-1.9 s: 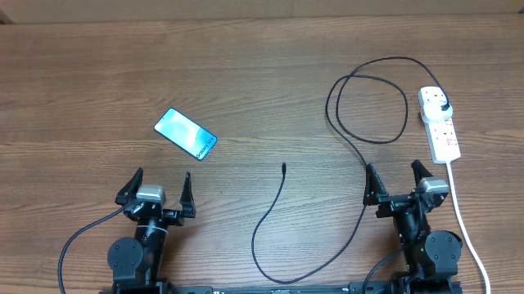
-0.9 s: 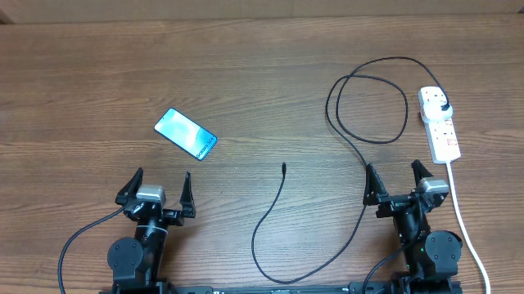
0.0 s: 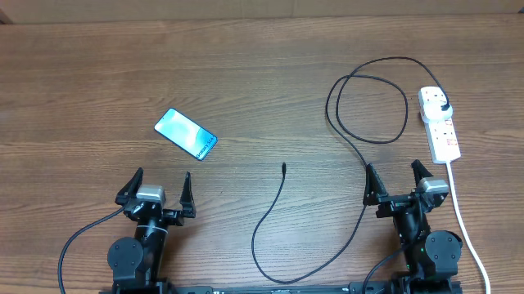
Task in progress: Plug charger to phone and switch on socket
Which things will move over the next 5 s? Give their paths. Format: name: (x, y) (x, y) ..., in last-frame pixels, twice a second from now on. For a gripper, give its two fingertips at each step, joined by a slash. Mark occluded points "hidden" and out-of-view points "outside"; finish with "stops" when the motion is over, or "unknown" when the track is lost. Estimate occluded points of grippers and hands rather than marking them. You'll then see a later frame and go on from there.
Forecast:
robot's left gripper: (144, 170)/(188, 174) (144, 170)/(188, 174) (144, 170)/(188, 174) (144, 170)/(188, 174) (146, 168)/(190, 175) (144, 159)/(188, 163) (147, 136)/(188, 137) (148, 142)/(187, 138) (139, 141)/(177, 124) (143, 143)/(177, 120) (167, 147)/(196, 122)

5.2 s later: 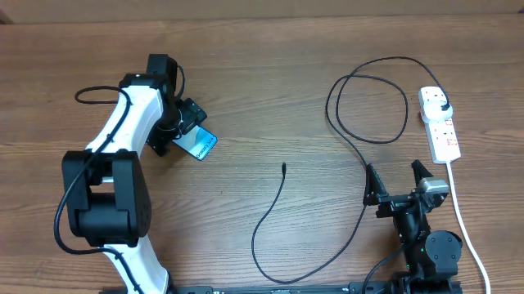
robot's left gripper: (169, 150)/(197, 125) (172, 145)/(196, 117) (178, 144)/(202, 116) (179, 149)/(203, 122) (177, 149)/(201, 122) (178, 152)/(200, 125) (178, 152)/(199, 124) (176, 159)/(198, 132) (174, 159)/(196, 132) stops

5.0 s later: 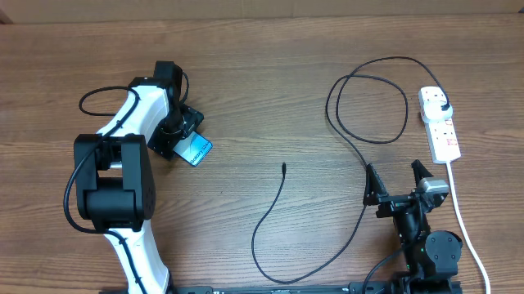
blue-screen smartphone: (182, 139) (181, 139) (180, 139) (180, 139) (180, 139) (184, 134) (199, 120) (231, 115) (237, 114) stops
robot's left gripper: (171, 156)/(192, 130) (173, 154)/(190, 131) (173, 153)/(190, 132) (173, 152)/(189, 132) (173, 152)/(189, 132) (170, 143)/(187, 124) (198, 131)/(214, 108) (234, 128)/(243, 99) (238, 126)/(245, 96) stops

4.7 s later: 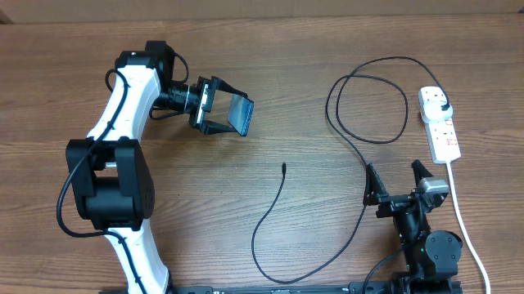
blue-screen smartphone: (237, 114) (237, 114) (237, 114) (237, 114) (236, 115) (234, 122) (232, 126) (230, 127) (230, 126) (239, 128) (254, 133)
robot's left gripper: (238, 126)/(245, 96) (238, 126)/(245, 96) (238, 126)/(245, 96) (237, 126)/(245, 97) (237, 127)/(245, 97) (232, 134)/(243, 107) (230, 141)/(245, 117) (229, 140)/(244, 116) (229, 139)/(244, 115) (233, 144)/(248, 120) (251, 148)/(264, 123)
robot's right gripper: (371, 166)/(413, 162) (371, 166)/(413, 162) (371, 166)/(413, 162) (371, 166)/(413, 162) (371, 166)/(413, 162) (371, 166)/(413, 162) (370, 166)/(411, 162) (371, 162)/(412, 159) (326, 113)/(341, 127) (291, 128)/(306, 148) (278, 134)/(298, 152)

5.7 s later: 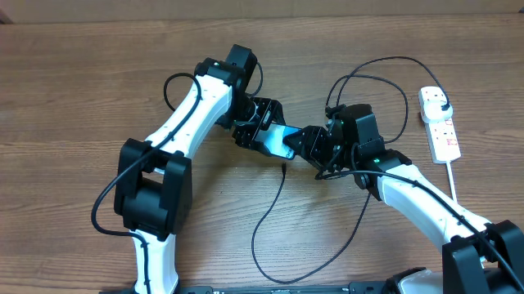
blue-screen smartphone: (274, 139) (280, 141) (282, 141) (284, 142) (286, 143) (287, 143) (291, 134) (296, 123) (301, 112) (299, 107) (295, 103)
robot's left gripper: (272, 152)/(283, 126) (281, 154)/(294, 129) (282, 154)/(294, 129) (283, 155)/(295, 130) (284, 154)/(296, 129) (284, 154)/(296, 129) (278, 157)/(298, 123) (241, 144)/(265, 112) (243, 100)/(262, 67) (258, 96)/(277, 59) (268, 103)/(286, 65)
robot's right gripper: (286, 141)/(296, 149) (288, 143)/(295, 147) (290, 143)/(295, 146) (290, 144)/(295, 147) (288, 145)/(291, 147) (290, 146)/(291, 147) (290, 146)/(291, 146) (305, 140)/(305, 140) (311, 120)/(311, 120) (311, 98)/(310, 98) (306, 97)/(306, 97)

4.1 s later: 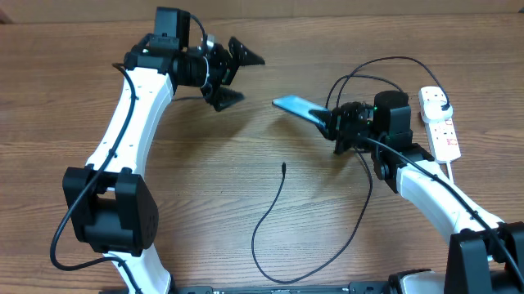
blue-screen smartphone: (302, 110) (298, 106) (294, 103) (290, 99) (290, 97) (290, 96) (290, 96) (291, 97) (292, 99) (273, 100) (239, 99)
robot's left gripper: (245, 93)/(262, 59) (262, 98)/(281, 62) (267, 103)/(284, 65) (269, 105)/(286, 67) (271, 103)/(285, 72) (275, 94)/(281, 81) (279, 86)/(281, 82) (279, 87)/(280, 84) (279, 87)/(280, 86) (262, 87)/(263, 86) (238, 81)/(239, 81)
robot's right gripper: (311, 112)/(311, 112) (310, 97)/(310, 97) (303, 98)/(303, 98) (291, 100)/(291, 100) (292, 99)/(292, 99) (292, 99)/(292, 99) (293, 98)/(293, 98) (293, 97)/(292, 101) (291, 94)/(287, 108) (299, 103)/(297, 119) (307, 120)/(309, 127)

